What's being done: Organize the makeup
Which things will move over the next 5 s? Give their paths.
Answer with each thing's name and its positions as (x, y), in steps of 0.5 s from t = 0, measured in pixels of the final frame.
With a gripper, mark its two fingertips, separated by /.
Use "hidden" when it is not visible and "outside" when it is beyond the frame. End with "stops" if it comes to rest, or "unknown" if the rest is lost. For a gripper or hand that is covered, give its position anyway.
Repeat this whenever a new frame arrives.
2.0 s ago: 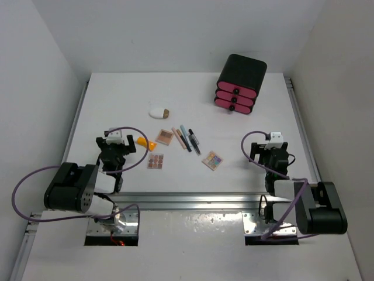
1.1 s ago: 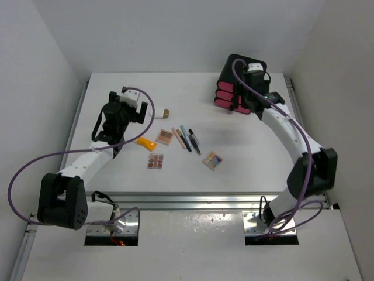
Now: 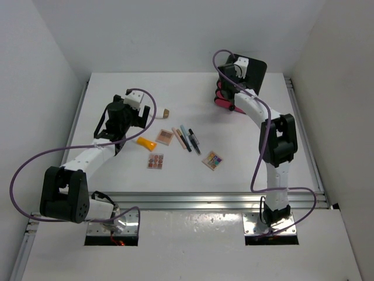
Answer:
orange tube with white cap: (144, 142) (144, 142) (144, 142) (144, 142) (144, 142) (144, 141) (144, 131) (166, 101) (171, 95) (182, 92) (203, 91)
robot's left gripper: (126, 106)/(145, 113) (127, 106)/(146, 114) (134, 109)/(151, 120) (145, 121)/(153, 139) (148, 131)/(146, 149) (148, 142)/(146, 148) (145, 129)/(144, 131) (169, 100)/(169, 102) (171, 97)/(171, 100) (172, 93)/(175, 114) (160, 88)/(168, 108)
robot's right gripper: (232, 88)/(241, 90) (234, 90)/(240, 92) (229, 103)/(235, 103) (214, 114)/(233, 113) (201, 126)/(220, 118) (203, 136)/(220, 126) (201, 126)/(216, 119) (173, 98)/(184, 96) (172, 100)/(173, 100) (176, 102)/(176, 102) (222, 88)/(222, 89)

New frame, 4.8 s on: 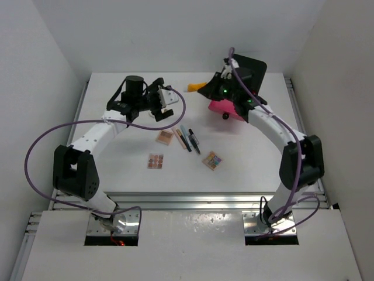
orange tube with white cap: (196, 87) (215, 98) (225, 107) stops
white bottle with gold cap: (159, 113) (159, 113) (159, 113) (159, 113) (159, 113) (159, 114) (160, 109) (173, 97) (183, 91) (185, 92) (202, 91)
robot's left gripper: (167, 91)/(173, 111) (158, 88)/(166, 108) (155, 90)/(164, 109) (160, 88)/(166, 104) (157, 101)/(159, 117) (160, 109)/(162, 121) (160, 111)/(161, 122) (171, 74)/(172, 89) (184, 85)/(184, 100) (187, 86)/(187, 101) (185, 80)/(188, 100)
robot's right gripper: (199, 91)/(200, 91) (227, 104)/(228, 104) (226, 105)/(238, 109) (230, 96)/(247, 97) (227, 101)/(245, 99) (227, 108)/(245, 106) (224, 110)/(240, 108) (201, 90)/(213, 89) (186, 89)/(194, 89) (187, 90)/(188, 91) (199, 90)/(202, 91)

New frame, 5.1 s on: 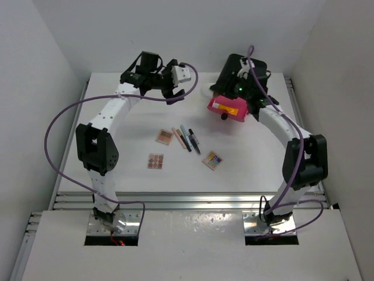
white bottle with gold cap: (210, 91) (221, 97) (229, 101) (229, 101) (231, 100) (231, 100) (231, 100) (232, 97) hidden hidden hidden
robot's left gripper: (179, 79)/(184, 98) (159, 87)/(167, 104) (158, 90)/(166, 107) (151, 89)/(161, 105) (133, 92)/(149, 102) (132, 98)/(148, 108) (130, 96)/(147, 106) (130, 96)/(146, 106) (129, 96)/(146, 106) (129, 100)/(145, 110) (129, 100)/(145, 111)
robot's right gripper: (211, 87)/(214, 89) (228, 96)/(231, 98) (228, 96)/(239, 98) (228, 93)/(249, 91) (221, 120)/(235, 119) (216, 120)/(228, 122) (223, 116)/(228, 117) (224, 112)/(229, 112) (229, 100)/(234, 101) (233, 89)/(239, 90) (231, 92)/(240, 94)

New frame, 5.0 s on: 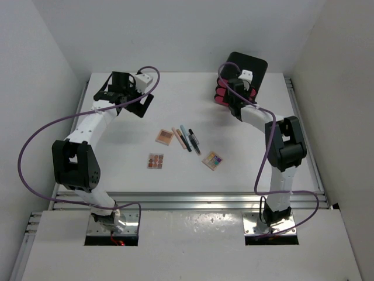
multicolored eyeshadow palette: (213, 160) (213, 160) (213, 160) (213, 160) (213, 160) (213, 160) (213, 160) (213, 160) (213, 160) (212, 158) (216, 127)
robot's left gripper: (129, 100)/(145, 111) (130, 101)/(146, 111) (130, 101)/(146, 112) (130, 101)/(146, 112) (130, 101)/(146, 112) (131, 103)/(147, 113) (132, 108)/(147, 119) (130, 130)/(146, 138) stops
robot's right gripper: (230, 96)/(241, 99) (229, 97)/(240, 101) (231, 98)/(240, 101) (233, 96)/(237, 98) (230, 101)/(235, 102) (220, 117)/(231, 120) (204, 130)/(222, 123) (206, 162)/(218, 150) (209, 167)/(220, 155) (209, 166)/(218, 156) (207, 134)/(220, 128)

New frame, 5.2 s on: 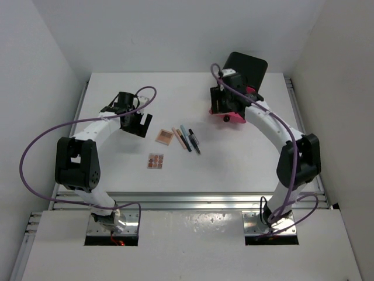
multicolored eyeshadow palette: (220, 107) (231, 105) (234, 109) (235, 109) (235, 109) (235, 109) (235, 109) (235, 109) hidden (235, 109) (235, 109)
palette with round copper pans: (155, 161) (155, 161) (155, 161) (155, 161) (156, 160) (157, 158) (158, 153) (165, 136) (172, 120) hidden hidden
robot's left gripper: (128, 129)/(145, 135) (127, 127)/(144, 134) (132, 129)/(147, 139) (149, 144)/(149, 162) (155, 152)/(154, 169) (157, 149)/(157, 162) (157, 149)/(156, 162) (161, 130)/(161, 143) (168, 114)/(170, 129) (171, 115)/(173, 129) (169, 109)/(173, 128)
robot's right gripper: (214, 109)/(228, 107) (227, 104)/(240, 107) (225, 105)/(243, 109) (223, 108)/(243, 110) (228, 115)/(247, 116) (229, 113)/(249, 114) (226, 115)/(246, 114) (208, 119)/(225, 116) (182, 110)/(190, 111) (171, 120)/(175, 122) (176, 117)/(177, 117)

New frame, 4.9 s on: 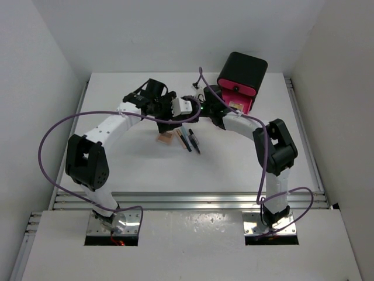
palette with round copper pans: hidden (208, 103) (221, 102) (223, 106) (223, 107) (223, 107) (223, 107) (223, 107) (223, 107) hidden hidden
square peach and brown palette: (165, 137) (165, 137) (165, 137) (165, 137) (165, 137) (165, 137) (165, 137) (164, 136) (164, 131) (177, 119) (179, 119)
robot's left gripper: (170, 110)/(173, 129) (155, 102)/(165, 120) (149, 110)/(159, 127) (149, 115)/(160, 130) (153, 122)/(167, 133) (156, 125)/(170, 134) (159, 134)/(173, 143) (160, 134)/(170, 141) (157, 122)/(163, 133) (175, 114)/(179, 127) (177, 113)/(180, 126)
robot's right gripper: (173, 118)/(174, 119) (219, 94)/(220, 95) (221, 101)/(223, 102) (219, 103)/(228, 108) (224, 101)/(235, 106) (224, 101)/(237, 104) (225, 107)/(238, 109) (225, 107)/(239, 109) (202, 103)/(214, 101) (176, 112)/(183, 110) (178, 118)/(184, 117)

